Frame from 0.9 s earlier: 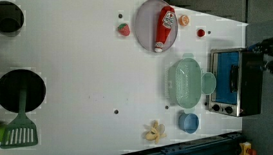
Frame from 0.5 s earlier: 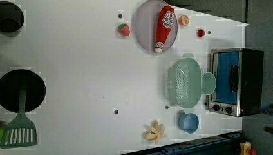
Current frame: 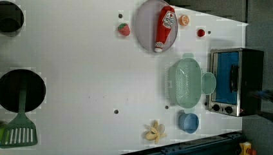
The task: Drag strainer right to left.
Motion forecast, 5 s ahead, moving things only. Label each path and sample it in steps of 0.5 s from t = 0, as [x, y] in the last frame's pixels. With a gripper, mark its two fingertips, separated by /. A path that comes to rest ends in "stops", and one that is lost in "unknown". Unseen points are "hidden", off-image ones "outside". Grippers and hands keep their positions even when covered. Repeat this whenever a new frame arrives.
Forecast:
green oval strainer: [186, 83] [186, 83] [186, 83] [182, 83] [177, 82] [171, 81] [162, 84] [151, 83] [137, 82] [124, 84] [116, 83]
black robot gripper: [248, 94]/[257, 113] [191, 88]/[199, 105] [179, 76]/[182, 94] [169, 72]/[170, 90] [165, 73]/[166, 91] [160, 73]/[162, 92] [151, 75]/[153, 94] [139, 73]/[141, 92] [122, 73]/[124, 93] [108, 73]/[110, 94] [99, 74]/[102, 95]

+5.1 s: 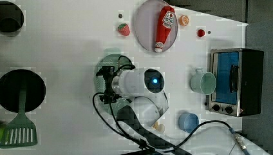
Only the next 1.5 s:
green oval strainer: [114, 83] [109, 85] [107, 86] [105, 87]
black robot gripper: [96, 75]/[100, 96] [99, 76]/[104, 98] [107, 76]/[111, 98] [112, 76]/[117, 98]

